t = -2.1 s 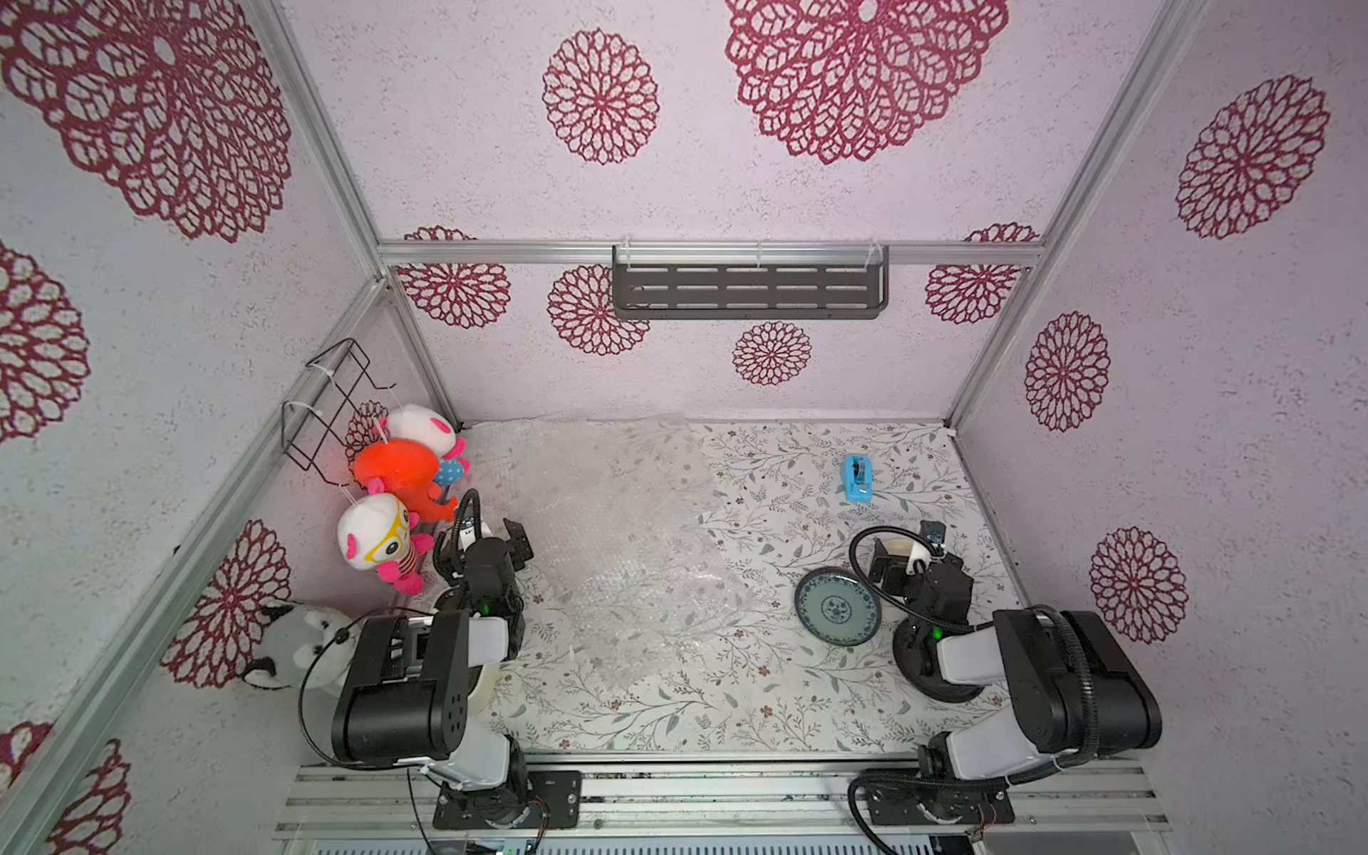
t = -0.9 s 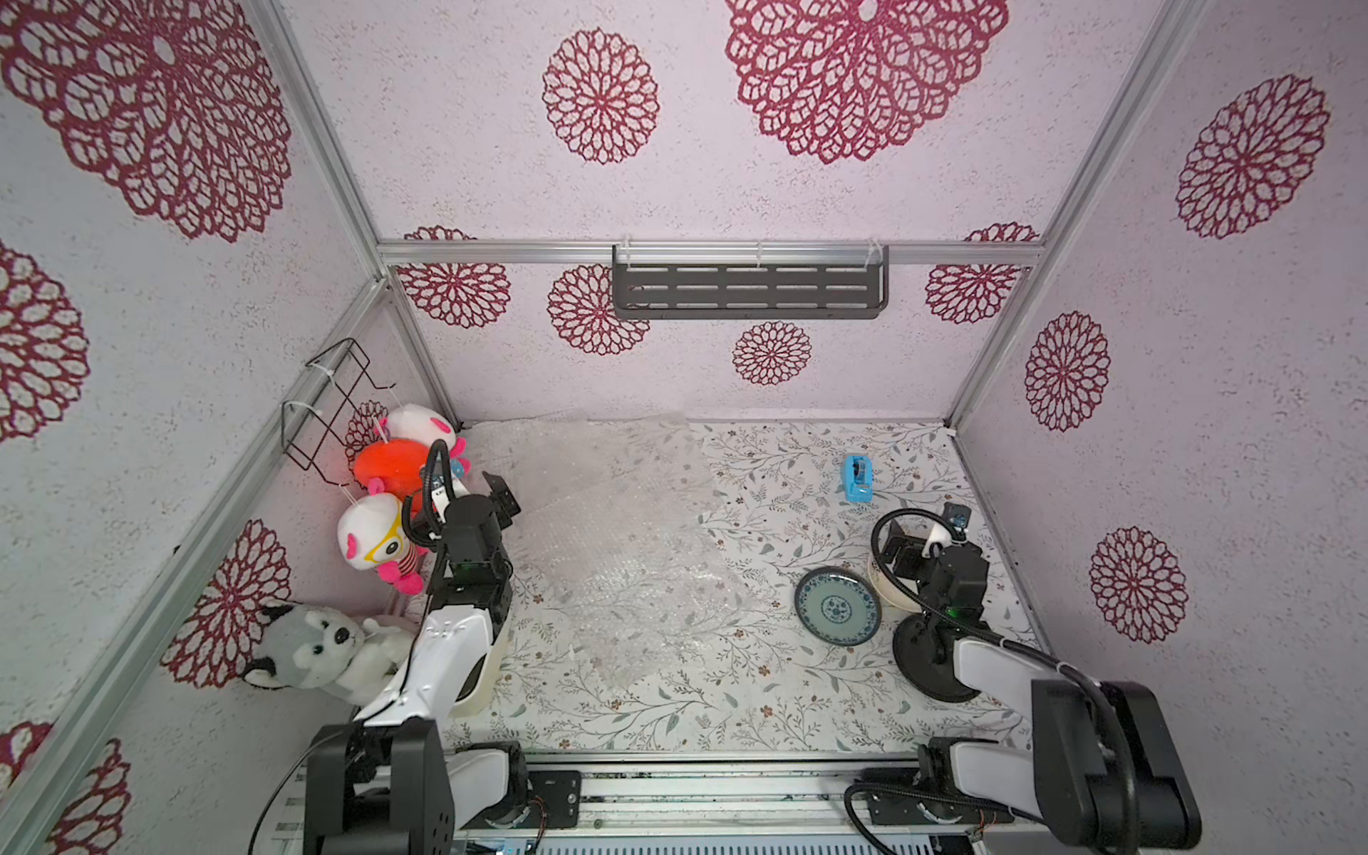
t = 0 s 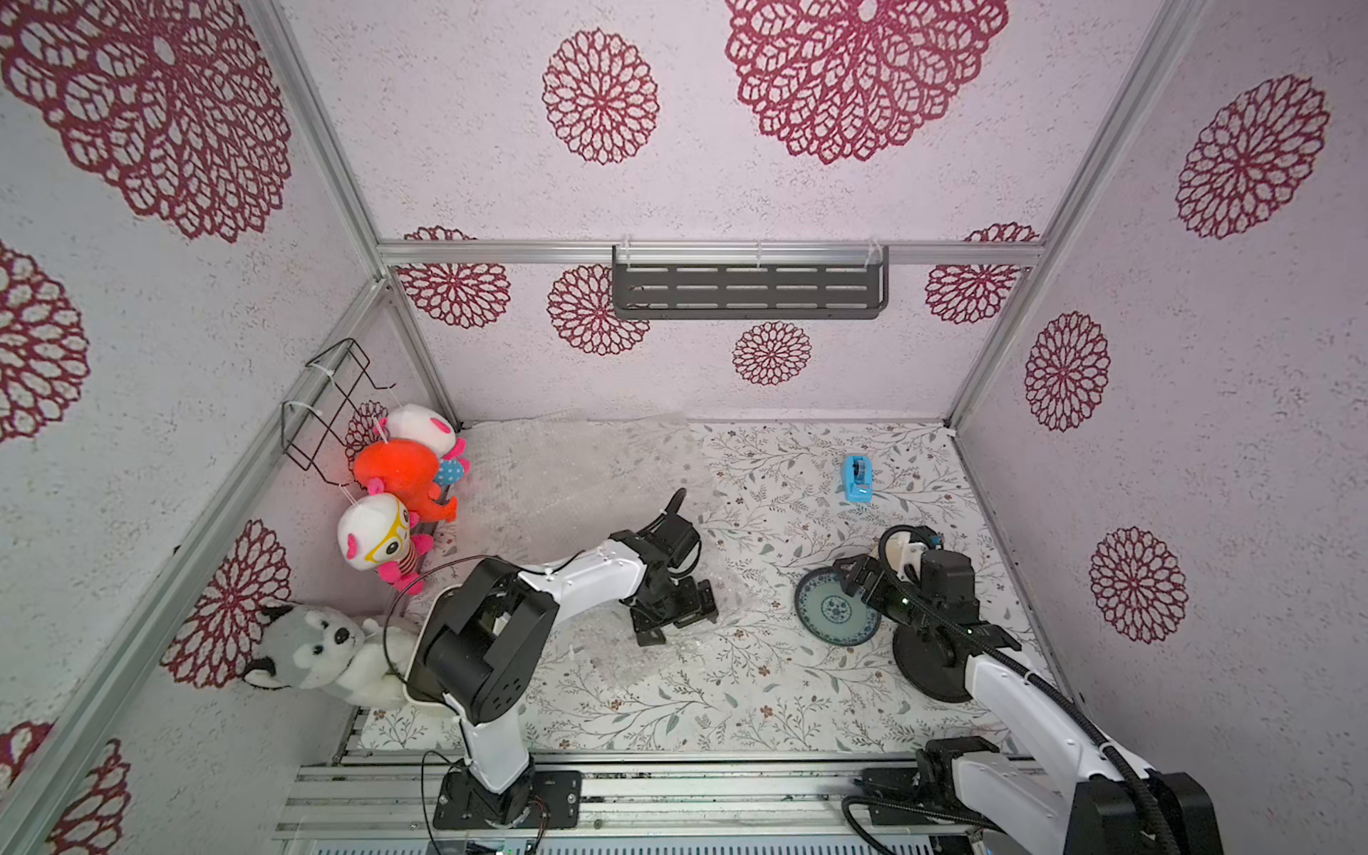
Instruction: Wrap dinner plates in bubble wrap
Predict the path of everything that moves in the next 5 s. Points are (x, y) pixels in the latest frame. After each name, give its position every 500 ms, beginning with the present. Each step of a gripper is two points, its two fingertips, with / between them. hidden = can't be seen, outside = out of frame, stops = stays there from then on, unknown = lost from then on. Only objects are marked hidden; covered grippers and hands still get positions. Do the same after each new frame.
blue-green patterned plate: (838, 605) (838, 605) (838, 605) (838, 605) (838, 605) (838, 605) (832, 601) (816, 592) (810, 588) (810, 588) (788, 573)
clear bubble wrap sheet: (611, 547) (623, 550) (636, 553) (648, 556) (655, 548) (663, 546) (676, 552) (694, 555) stops
robot's left gripper: (668, 641)/(717, 621) (644, 552)/(695, 534) (545, 496)/(588, 472) (531, 490)/(567, 464) (493, 483)/(526, 452) (581, 499)/(627, 476) (627, 613)/(675, 592) (666, 630)/(715, 613) (584, 580)/(633, 557) (543, 589)/(588, 562) (552, 589)/(594, 562)
robot's right gripper: (835, 565)/(872, 587) (753, 572)/(791, 585) (741, 561)/(759, 563) (781, 554)/(782, 553) (769, 527)/(793, 519) (867, 592)/(901, 606) (865, 619)/(889, 632) (870, 609)/(872, 610) (856, 574)/(876, 583) (840, 600)/(855, 608) (842, 589)/(844, 590)

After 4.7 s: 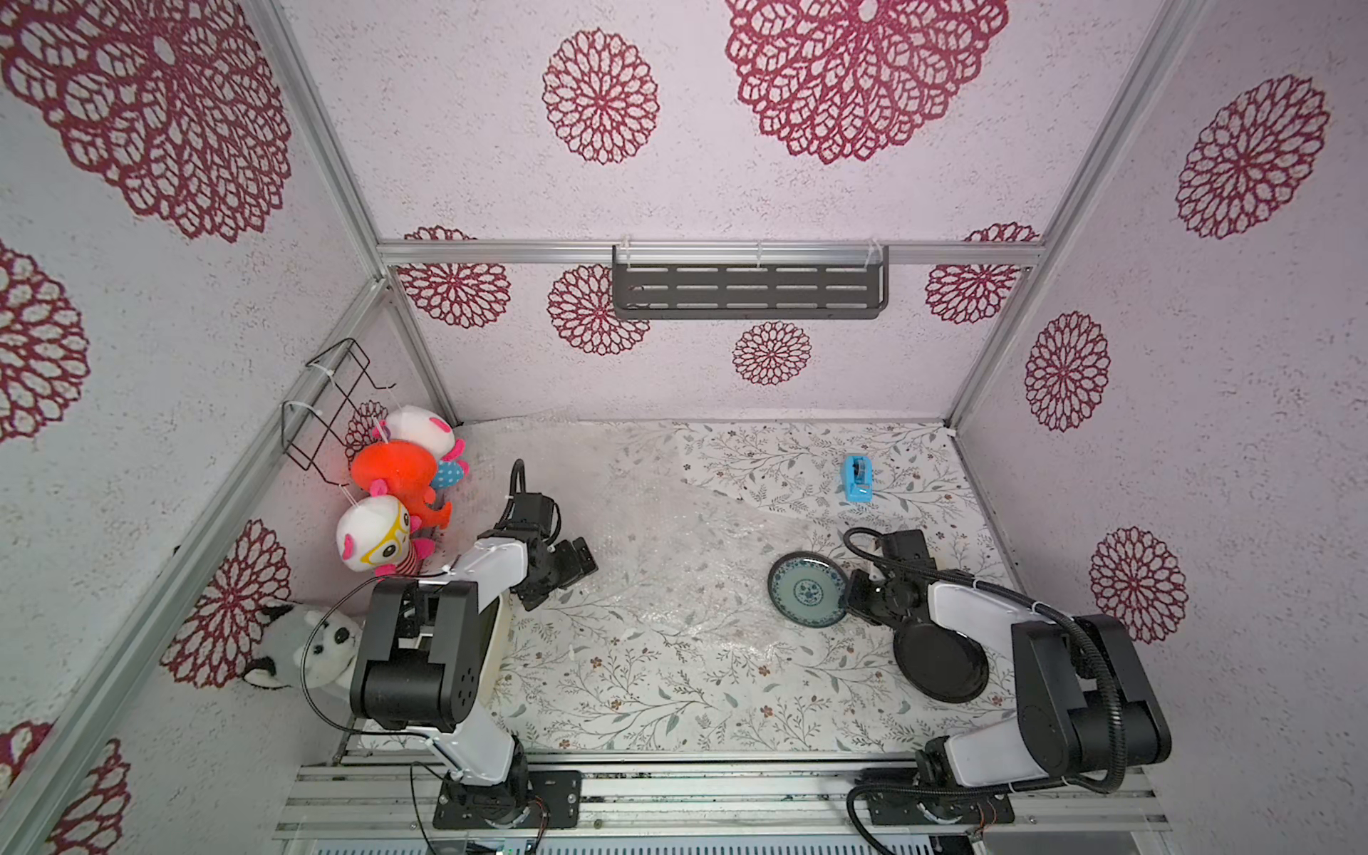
blue-green patterned plate: (810, 588) (773, 564) (740, 543) (730, 549) (714, 577) stops
clear bubble wrap sheet: (701, 556) (701, 556) (701, 556) (701, 558) (701, 565) (718, 570) (733, 575) (746, 581) stops
robot's left gripper: (549, 594)/(592, 567) (550, 589)/(592, 562) (578, 586)/(585, 581) (621, 643)/(622, 642) (617, 647)/(618, 646) (639, 599)/(640, 597) (665, 559)/(667, 557) (672, 563)/(675, 561) (670, 558)/(699, 540) (701, 551)/(716, 546) (720, 559)/(733, 554)
robot's right gripper: (841, 602)/(848, 606) (843, 582)/(845, 583) (770, 542)/(773, 543) (769, 544)/(770, 545) (746, 574)/(748, 575) (740, 572)/(762, 578) (701, 584)/(732, 566) (668, 582)/(682, 572) (713, 575)/(714, 575) (731, 573)/(732, 573) (731, 569)/(746, 572)

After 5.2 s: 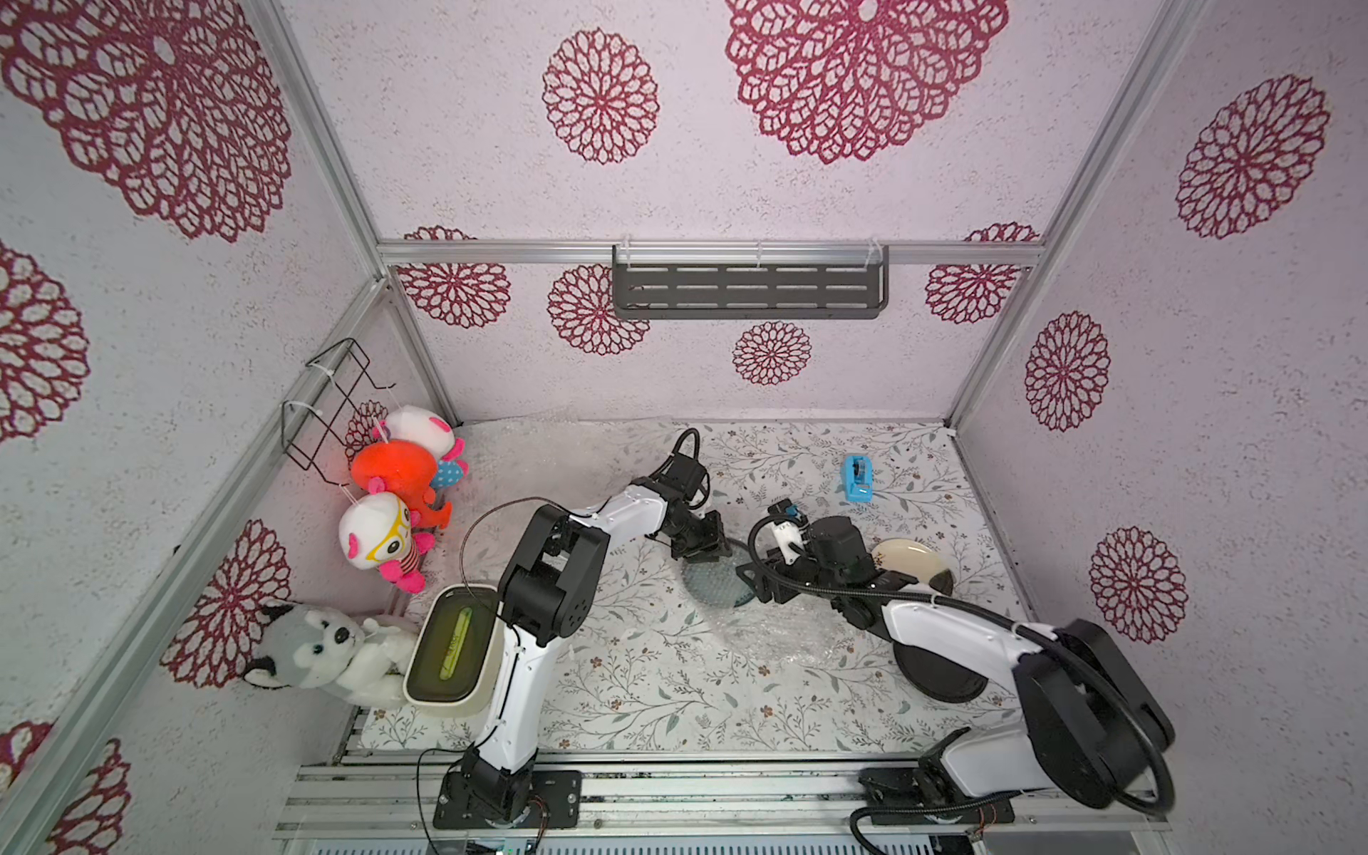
blue-green patterned plate: (720, 573) (722, 573) (722, 572) (722, 571) (722, 567) (721, 560) (713, 551) stops
clear bubble wrap sheet: (755, 584) (755, 577) (752, 571) (750, 565) (746, 556) (742, 546) (734, 534) stops
robot's right gripper: (737, 573)/(766, 557) (746, 673)/(749, 634) (740, 650)/(740, 640) (735, 595)/(736, 593) (735, 586)/(735, 584) (740, 570)/(740, 568) (736, 555)/(737, 554) (731, 555)/(732, 554) (777, 523)/(806, 505) (772, 530)/(782, 532) (785, 506)/(802, 512)

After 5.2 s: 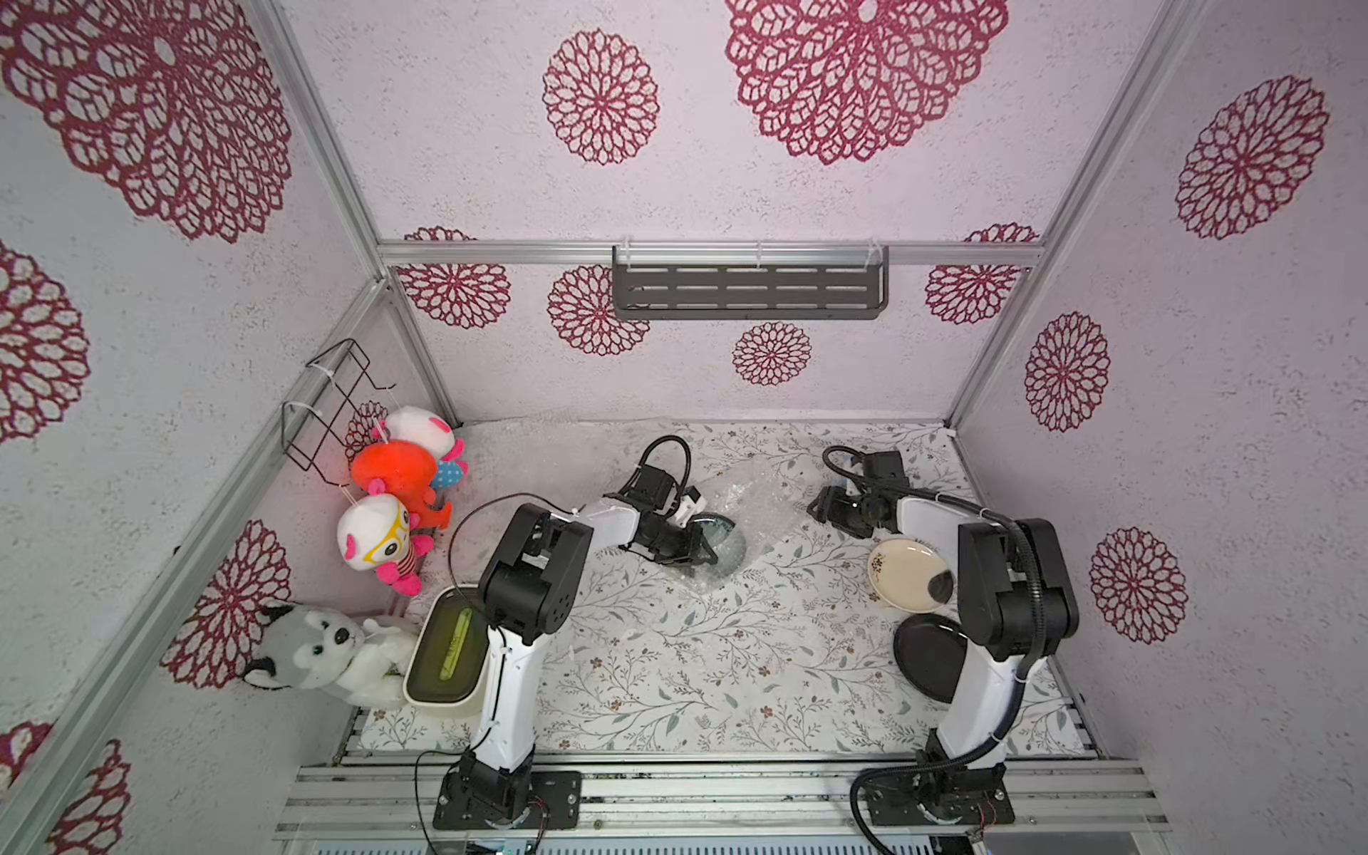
blue-green patterned plate: (708, 545) (706, 545) (703, 545) (695, 545) (695, 546) (695, 547) (697, 549) (700, 555) (701, 559) (704, 570) (708, 586)
clear bubble wrap sheet: (727, 528) (720, 531) (710, 537) (699, 539) (698, 540) (697, 541) (699, 543) (702, 547) (703, 550) (706, 559) (710, 571)
robot's left gripper: (710, 560)/(715, 560) (709, 560)/(712, 560) (709, 558)/(710, 558) (701, 554)/(710, 549) (697, 551)/(698, 551) (661, 547)/(676, 536) (681, 544)/(722, 529) (691, 550)/(692, 550) (695, 551)/(696, 551) (697, 562)/(698, 562) (703, 576)/(706, 575)
robot's right gripper: (807, 509)/(831, 520) (783, 511)/(787, 514) (716, 516)/(716, 516) (714, 563)/(715, 564) (697, 555)/(699, 555) (699, 571)/(700, 571) (699, 571)/(700, 571) (695, 569)/(709, 570) (711, 513)/(732, 511) (713, 541)/(714, 541) (728, 535)/(740, 538)

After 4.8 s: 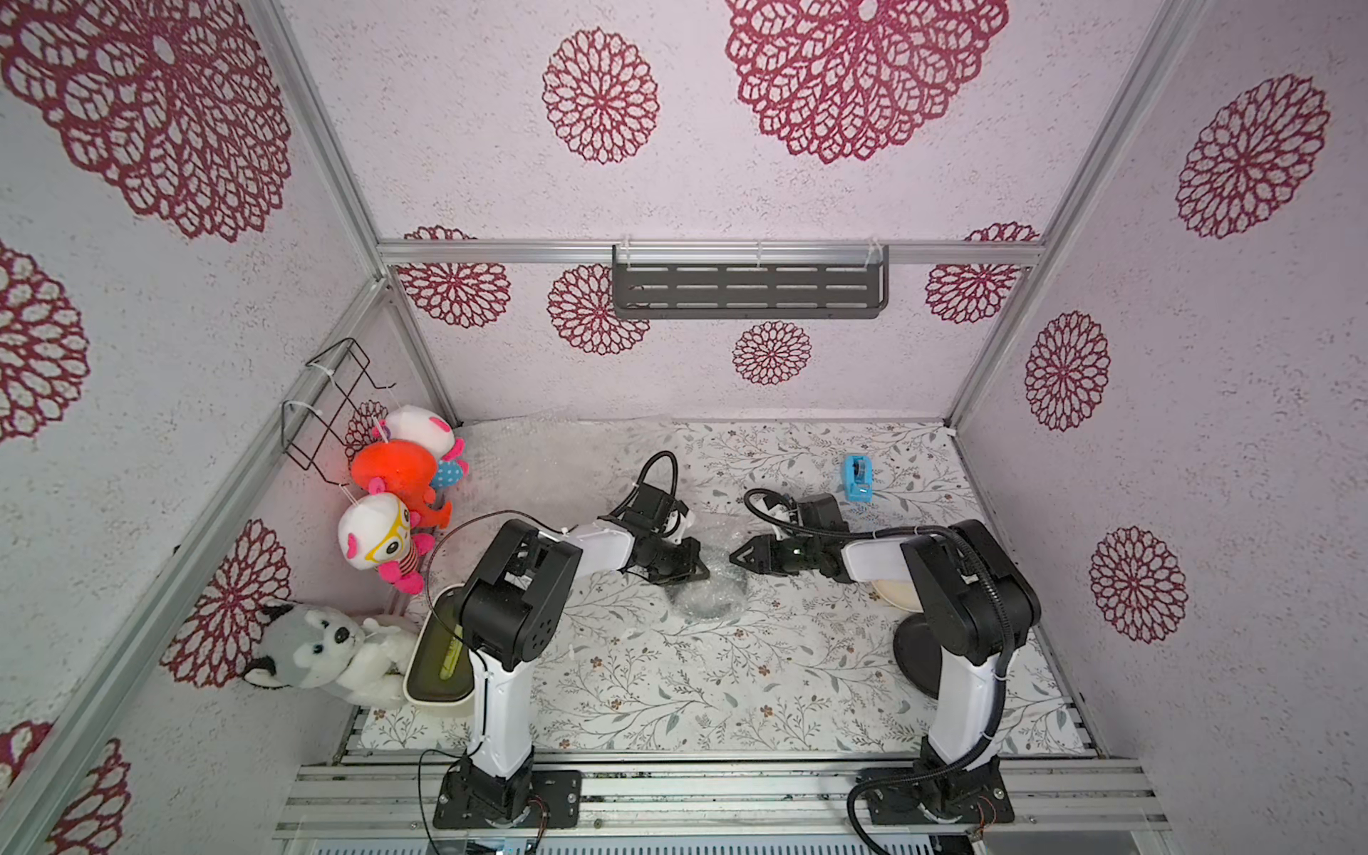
robot's left gripper: (704, 575)/(706, 575) (702, 575)/(705, 575) (707, 579)/(708, 578) (684, 582)/(700, 572) (710, 514)/(724, 505) (704, 576)/(705, 576) (706, 574)/(707, 574) (688, 568)/(701, 558) (622, 553)/(660, 529) (649, 511)/(668, 500) (663, 524)/(672, 518)
robot's right gripper: (732, 558)/(744, 560) (728, 526)/(729, 526) (716, 569)/(717, 568) (722, 581)/(722, 580) (719, 581)/(719, 579) (716, 588)/(716, 573) (704, 558)/(717, 550) (702, 584)/(716, 577) stops

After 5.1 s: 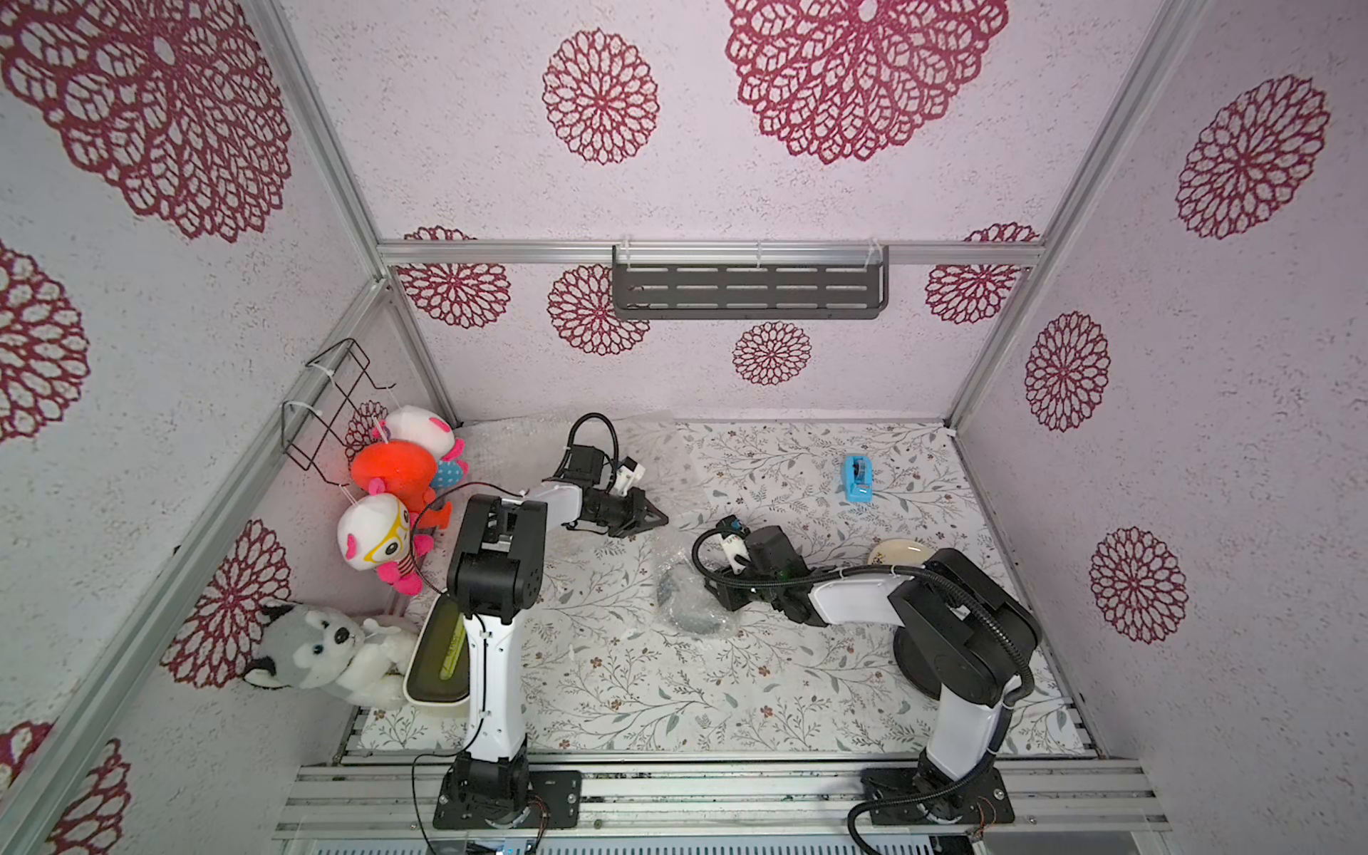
blue-green patterned plate: (695, 596) (700, 601) (711, 606) (721, 609) (722, 608) (722, 603) (722, 596) stops
clear bubble wrap sheet: (695, 590) (699, 594) (711, 601) (721, 605) (722, 604) (723, 599) (724, 592) stops
robot's left gripper: (667, 521)/(668, 520) (702, 532)/(702, 531) (726, 591)/(727, 590) (727, 607)/(728, 607) (729, 608)/(730, 608) (739, 603)/(755, 604) (732, 622)/(747, 621) (712, 604)/(715, 603) stops
robot's right gripper: (704, 585)/(718, 578) (708, 587)/(721, 582) (715, 586)/(731, 583) (744, 555)/(763, 558) (722, 586)/(734, 590) (729, 586)/(730, 586) (738, 575)/(739, 575) (739, 567)/(740, 568) (731, 542)/(747, 546) (733, 495)/(767, 489) (724, 502)/(725, 502)

